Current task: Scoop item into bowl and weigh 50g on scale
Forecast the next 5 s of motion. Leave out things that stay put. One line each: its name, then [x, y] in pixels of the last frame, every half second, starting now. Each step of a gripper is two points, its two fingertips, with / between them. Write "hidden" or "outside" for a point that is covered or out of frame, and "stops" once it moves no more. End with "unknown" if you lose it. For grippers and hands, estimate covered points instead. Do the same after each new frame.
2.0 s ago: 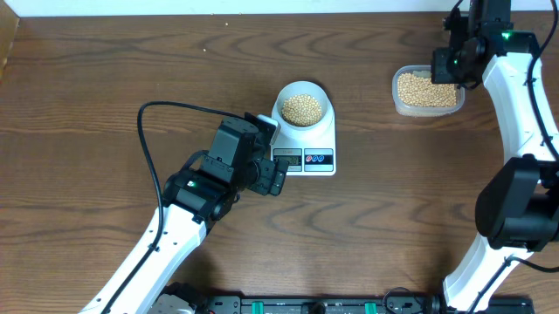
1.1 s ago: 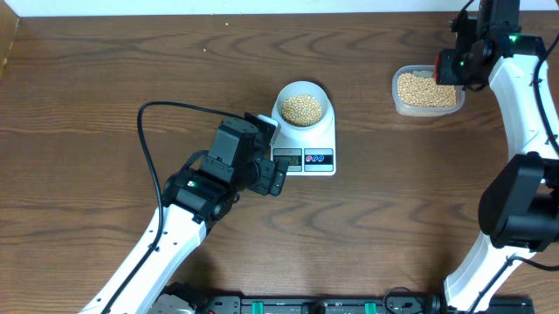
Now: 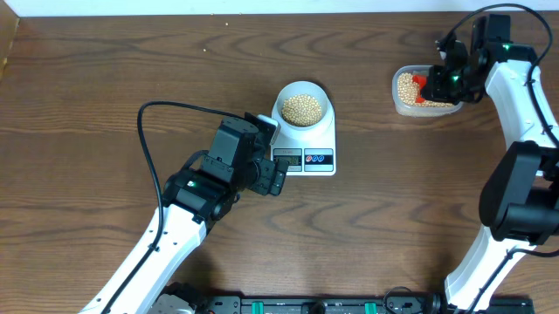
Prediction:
red measuring scoop: [423, 88] [424, 82] [426, 76] [418, 71] [375, 66] [331, 78] [317, 88] [312, 91] stops
robot's right gripper: [423, 93]/[423, 93] [439, 91]/[439, 91] [446, 85]/[446, 85] [439, 75]/[439, 75] [393, 73]/[393, 73] [338, 83]/[338, 83] [330, 89]/[330, 89] [321, 96]/[321, 96] [315, 100]/[315, 100] stops

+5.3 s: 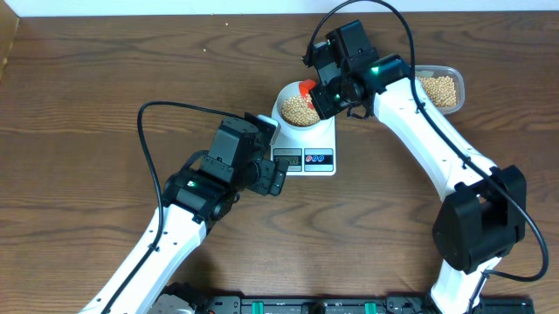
red measuring scoop: [310, 94] [309, 94] [305, 95] [307, 92] [316, 85] [319, 82] [322, 79] [317, 84] [309, 91] [303, 93] [297, 94]
robot's right gripper: [316, 100]/[316, 100] [315, 100]/[315, 100] [312, 101]/[312, 101] [316, 98]/[316, 98] [336, 83]/[336, 83] [374, 67]/[374, 67] [350, 74]/[350, 74] [312, 100]/[312, 100] [308, 105]/[308, 105] [311, 98]/[311, 98] [304, 102]/[304, 102]

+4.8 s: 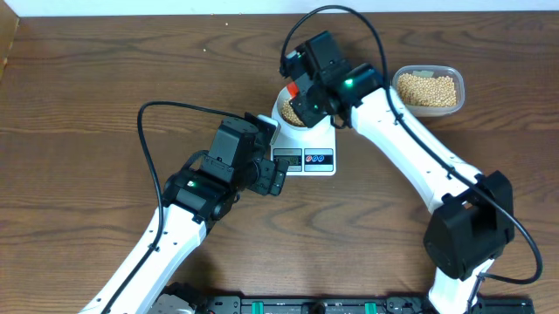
red measuring scoop: [297, 94] [297, 94] [302, 89] [307, 84] [354, 72] [401, 66] [408, 74] [414, 82] stops
robot's right gripper: [304, 102]/[304, 102] [304, 102]/[304, 102] [318, 94]/[318, 94] [315, 91]/[315, 91] [357, 66]/[357, 66] [423, 74]/[423, 74] [428, 79]/[428, 79] [426, 85]/[426, 85] [419, 91]/[419, 91] stops

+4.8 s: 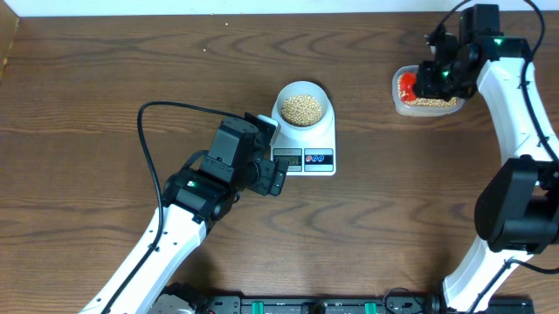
red measuring scoop: [411, 87] [420, 85] [415, 78] [385, 78] [358, 79] [330, 80] [318, 82] [313, 82] [311, 79] [309, 77] [342, 74]
robot's right gripper: [416, 89]/[416, 89] [426, 87]/[426, 87] [423, 81]/[423, 81] [400, 83]/[400, 83] [375, 87]/[375, 87] [342, 84]/[342, 84] [326, 86]/[326, 86] [321, 88]/[321, 88] [319, 88]/[319, 88] [316, 85]/[316, 85] [347, 71]/[347, 71]

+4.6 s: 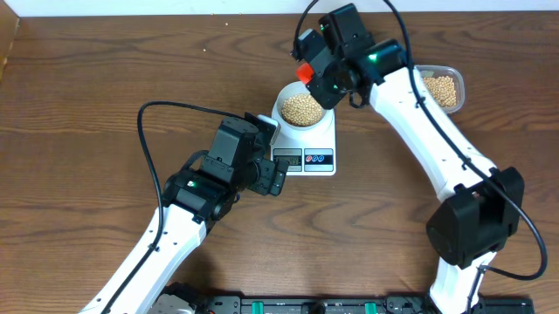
red measuring scoop: [308, 77] [351, 73] [394, 69] [419, 72] [417, 80] [412, 83] [425, 80] [416, 76] [388, 61] [332, 72] [314, 82]
robot's right gripper: [317, 84]/[317, 84] [363, 68]/[363, 68] [417, 71]/[417, 71] [426, 77]/[426, 77] [420, 86]/[420, 86] [417, 85]/[417, 85] [430, 83]/[430, 83] [422, 78]/[422, 78] [401, 66]/[401, 66] [347, 76]/[347, 76] [327, 86]/[327, 86]

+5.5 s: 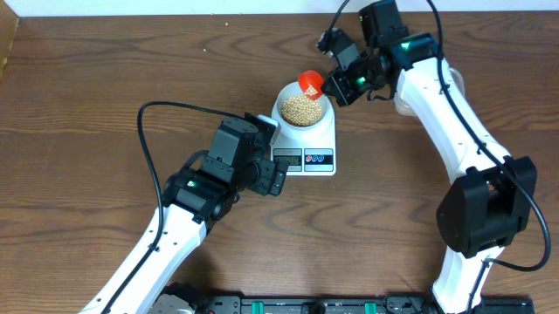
red measuring scoop: [314, 85] [317, 82] [320, 79] [332, 73] hidden hidden hidden hidden [425, 57] [398, 75] [371, 94]
robot's right gripper: [324, 89]/[324, 89] [322, 89]/[322, 89] [321, 88]/[321, 88] [347, 76]/[347, 76] [424, 69]/[424, 69] [446, 81]/[446, 81] [449, 77]/[449, 77] [430, 77]/[430, 77] [426, 65]/[426, 65] [396, 80]/[396, 80] [384, 99]/[384, 99]

